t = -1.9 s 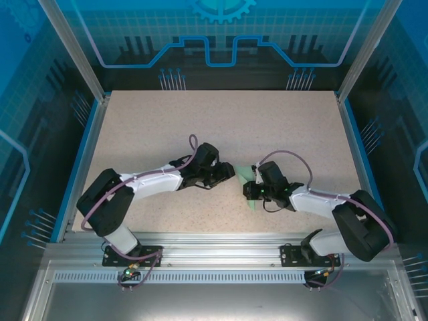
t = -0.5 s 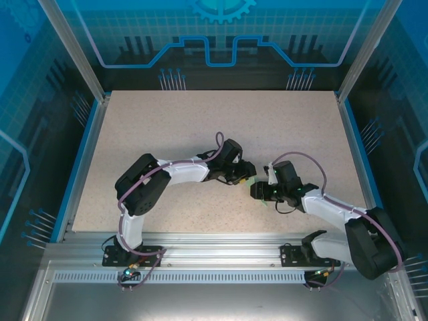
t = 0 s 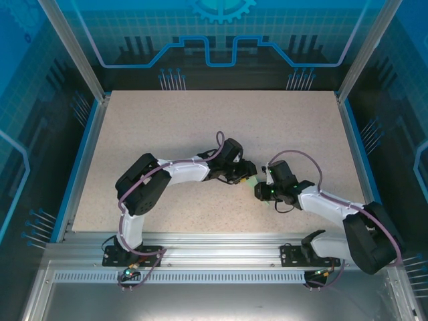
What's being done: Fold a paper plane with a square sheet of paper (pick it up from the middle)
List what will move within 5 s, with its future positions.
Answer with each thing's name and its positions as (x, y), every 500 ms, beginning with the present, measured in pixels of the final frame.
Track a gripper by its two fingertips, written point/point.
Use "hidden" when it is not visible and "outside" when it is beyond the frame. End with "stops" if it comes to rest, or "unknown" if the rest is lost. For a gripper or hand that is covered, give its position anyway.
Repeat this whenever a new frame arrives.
robot's right gripper: (257, 191)/(260, 191) (254, 192)/(256, 192) (250, 192)/(254, 192) (253, 193)/(254, 193) (250, 192)/(250, 192) (248, 193)/(249, 193) (248, 193)/(250, 193) (252, 193)/(253, 193) (252, 194)/(252, 194) (252, 194)/(253, 194) (253, 194)/(256, 195)

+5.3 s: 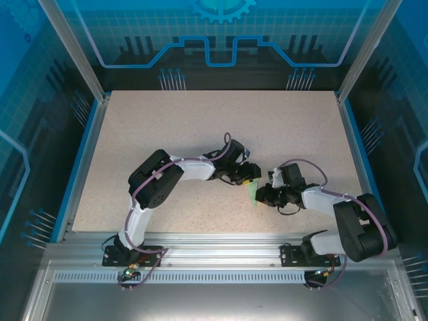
robot's right gripper: (255, 198)/(256, 198) (254, 199)/(255, 200) (252, 198)/(254, 199) (251, 198)/(256, 200) (258, 195)/(261, 196) (257, 195)/(259, 196) (253, 194)/(255, 195) (250, 192)/(252, 193) (249, 196)/(250, 197) (249, 198)/(250, 198) (247, 202)/(247, 202)

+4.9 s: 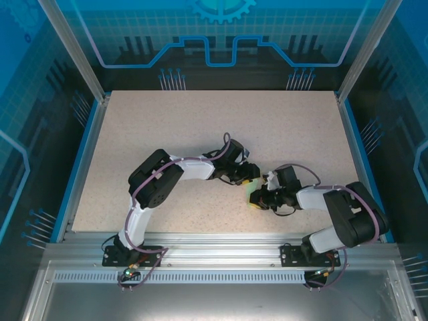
robot's left gripper: (251, 181)/(259, 177) (249, 180)/(257, 176) (249, 180)/(256, 176) (249, 180)/(256, 176) (249, 180)/(256, 176) (249, 180)/(256, 176) (249, 180)/(256, 176) (246, 178)/(254, 174) (248, 171)/(255, 167) (249, 161)/(257, 157) (241, 149)/(248, 145)

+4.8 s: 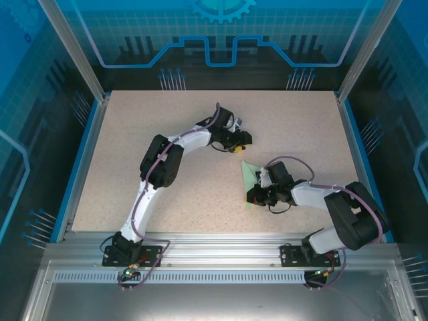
robot's left gripper: (244, 149)/(252, 145) (230, 147)/(238, 143) (232, 165)/(239, 162) (235, 173)/(242, 171) (239, 174)/(246, 172) (247, 177)/(254, 175) (247, 180)/(253, 178) stops
robot's right gripper: (247, 200)/(247, 200) (243, 202)/(243, 202) (258, 189)/(260, 190) (241, 203)/(243, 203) (253, 202)/(254, 203) (252, 202)/(254, 203) (251, 198)/(253, 199) (243, 202)/(246, 203) stops

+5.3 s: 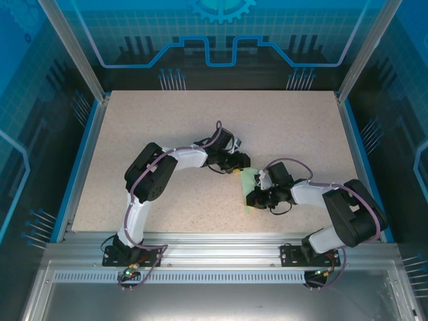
green paper plane: (250, 185) (249, 183) (248, 183) (247, 183) (247, 183) (245, 183) (242, 183) (243, 183) (241, 179) (236, 168) (232, 165)
robot's left gripper: (242, 170)/(250, 167) (239, 161)/(247, 158) (234, 164)/(244, 160) (236, 182)/(247, 179) (236, 187)/(245, 184) (235, 190)/(238, 190) (235, 190)/(236, 189) (235, 190)/(236, 189) (233, 191)/(236, 190) (205, 182)/(214, 179) (192, 183)/(202, 179)
robot's right gripper: (246, 204)/(246, 204) (246, 204)/(246, 204) (244, 200)/(247, 201) (264, 189)/(270, 191) (260, 192)/(268, 195) (253, 194)/(262, 197) (244, 192)/(253, 195) (241, 193)/(246, 194) (243, 194)/(244, 194) (239, 172)/(240, 171) (233, 173)/(235, 172)

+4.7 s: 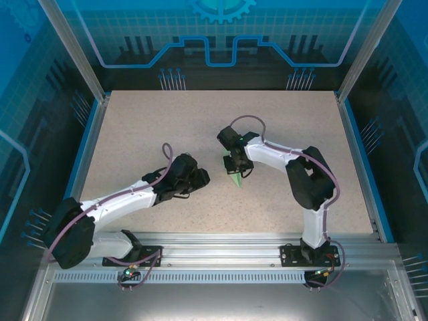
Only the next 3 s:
robot's left gripper: (197, 182)/(206, 178) (190, 184)/(200, 179) (187, 183)/(198, 178) (177, 181)/(192, 175) (141, 171)/(164, 162) (119, 171)/(143, 160) (128, 162)/(151, 156)
robot's right gripper: (235, 170)/(236, 170) (232, 173)/(235, 172) (229, 163)/(239, 161) (259, 145)/(280, 143) (296, 165)/(318, 167) (280, 156)/(299, 155) (280, 151)/(303, 149)

